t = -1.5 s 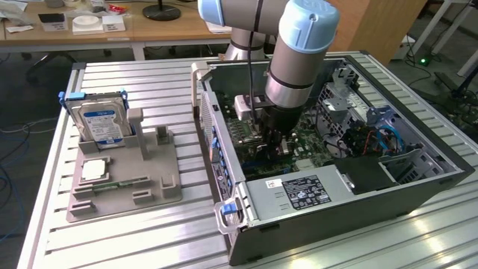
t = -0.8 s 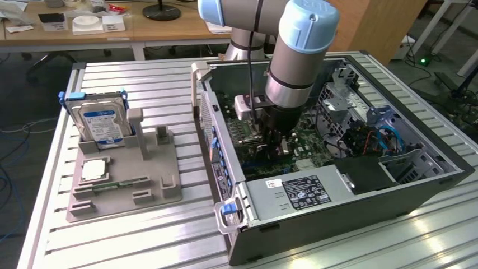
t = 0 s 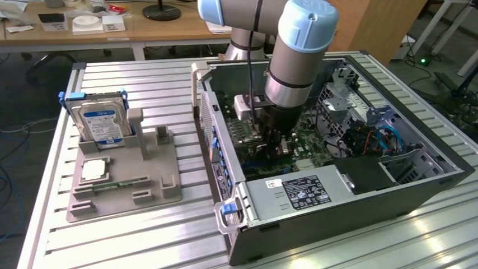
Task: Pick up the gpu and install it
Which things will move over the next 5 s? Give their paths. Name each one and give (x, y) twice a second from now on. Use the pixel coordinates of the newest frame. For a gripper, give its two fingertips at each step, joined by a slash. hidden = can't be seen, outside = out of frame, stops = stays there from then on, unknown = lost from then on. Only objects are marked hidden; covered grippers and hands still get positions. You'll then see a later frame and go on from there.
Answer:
gripper: (264, 154)/(267, 161) (264, 154)/(267, 161) (263, 156)/(266, 163) (263, 156)/(266, 163) (263, 156)/(266, 163) (264, 152)/(267, 161) (266, 146)/(269, 156) (268, 140)/(271, 150) (269, 137)/(272, 146) (270, 140)/(271, 143) (270, 141)/(271, 142)

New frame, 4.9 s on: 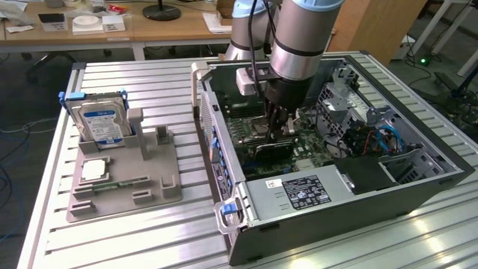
gripper: (270, 141)/(271, 142) (270, 141)/(271, 142) (270, 141)/(271, 142) (270, 142)/(270, 142) (264, 142)/(264, 143) (257, 144)/(257, 144) (252, 144)/(252, 145) (252, 142)/(252, 142) (251, 140)/(251, 140) (250, 140)/(250, 140) (244, 141)/(244, 141)

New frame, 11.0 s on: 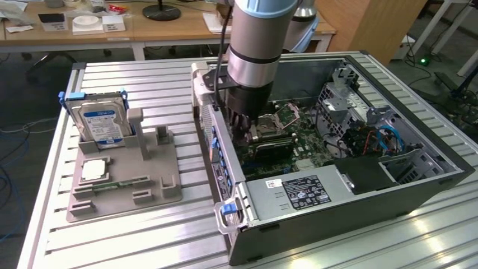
gripper: (237, 148)/(237, 148) (237, 148)/(237, 148) (237, 149)/(237, 149) (237, 147)/(237, 147) (238, 146)/(238, 146) (241, 145)/(241, 145) (247, 145)/(247, 145) (255, 143)/(255, 144) (261, 142)/(261, 143) (270, 141)/(270, 141) (272, 141)/(272, 141)

